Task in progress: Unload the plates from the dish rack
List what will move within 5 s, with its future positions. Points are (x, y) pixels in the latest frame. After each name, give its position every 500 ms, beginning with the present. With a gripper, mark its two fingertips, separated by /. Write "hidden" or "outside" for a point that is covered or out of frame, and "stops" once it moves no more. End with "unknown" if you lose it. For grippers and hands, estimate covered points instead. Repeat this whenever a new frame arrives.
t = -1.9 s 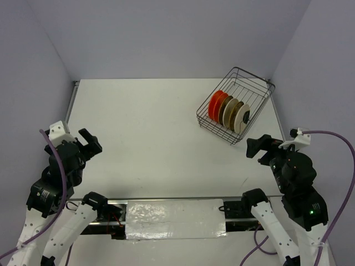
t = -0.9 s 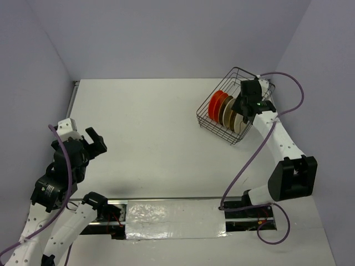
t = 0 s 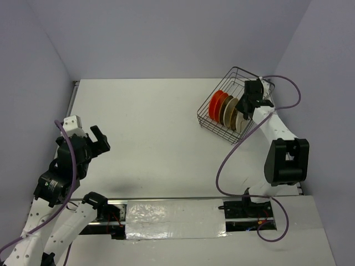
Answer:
cream plate with dark patch: (243, 118) (198, 92) (175, 108) (170, 118) stops
yellow patterned plate: (237, 116) (238, 115) (238, 115) (238, 115) (238, 115) (238, 115) (233, 111) (191, 88) (153, 141) (148, 149) (149, 146)
robot's left gripper: (84, 142)/(105, 136) (84, 142)/(105, 136) (79, 144)/(100, 136) (79, 144)/(100, 136) (79, 144)/(100, 136) (81, 144)/(102, 136) (81, 144)/(102, 136) (78, 145)/(99, 136) (56, 158)/(75, 142) (60, 155)/(79, 140) (86, 144)/(106, 137)
robot's right gripper: (241, 108)/(241, 108) (208, 76)/(208, 76) (169, 117)/(169, 117) (149, 117)/(163, 110) (229, 94)/(238, 97) (233, 107)/(238, 110) (233, 109)/(233, 109) (189, 92)/(189, 92) (146, 146)/(146, 146) (155, 141)/(167, 134) (225, 105)/(236, 110)

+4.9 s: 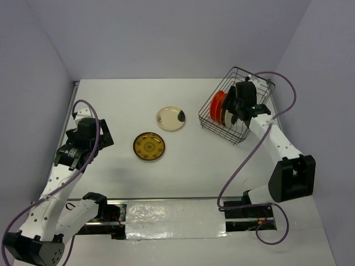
cream plate with dark patch: (232, 113) (233, 113) (233, 108) (185, 92) (172, 114) (171, 119) stops
orange plate: (222, 108) (223, 108) (224, 109) (224, 109) (224, 109) (224, 109) (224, 109) (224, 109) (224, 109) (223, 98) (207, 134)
robot's right gripper: (225, 104)/(236, 109) (228, 107)/(233, 109) (230, 101)/(230, 101) (172, 93)/(172, 93) (164, 117)/(164, 116) (159, 110)/(173, 102) (222, 94)/(229, 96) (221, 97)/(226, 99) (220, 103)/(223, 103) (220, 88)/(220, 88) (188, 127)/(188, 127)

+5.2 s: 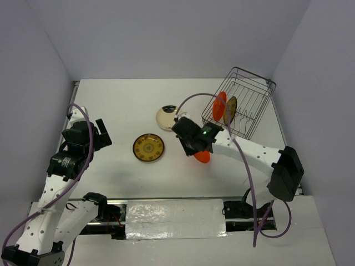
orange plate: (200, 150) (191, 155) (187, 155) stops
orange plate: (219, 106) (219, 106) (219, 106) (219, 105) (219, 101) (205, 87) (194, 149) (188, 156) stops
yellow patterned plate: (230, 111) (230, 111) (230, 111) (230, 111) (230, 111) (230, 111) (230, 111) (230, 111) (230, 111) (230, 110) (214, 97)
robot's right gripper: (190, 150)/(190, 150) (170, 155)/(183, 148) (212, 94)/(222, 97) (215, 100)/(220, 102) (215, 96)/(215, 96) (194, 83)/(194, 83) (184, 150)/(184, 150) (170, 155)/(183, 148) (216, 107)/(228, 111) (225, 104)/(229, 106) (224, 97)/(224, 97)

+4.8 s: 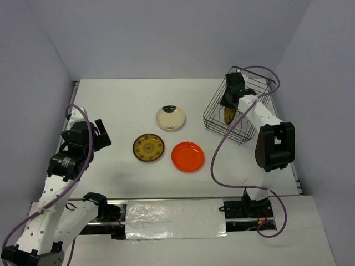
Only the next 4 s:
yellow patterned plate: (230, 110) (195, 82) (170, 108) (145, 134) (138, 140) (144, 144) (148, 147) stops
robot's left gripper: (83, 142)/(104, 135) (92, 125)/(113, 117) (118, 137)/(132, 127) (130, 136)/(130, 136) (123, 140)/(123, 140) (129, 143)/(137, 135) (108, 135)/(125, 124) (66, 141)/(88, 131) (56, 152)/(79, 142)
robot's right gripper: (226, 105)/(226, 105) (191, 86)/(191, 86) (159, 150)/(159, 150) (141, 152)/(141, 150) (166, 160)/(178, 140) (186, 156)/(202, 140) (209, 132)/(230, 130) (245, 135)/(267, 137) (253, 141)/(275, 142)

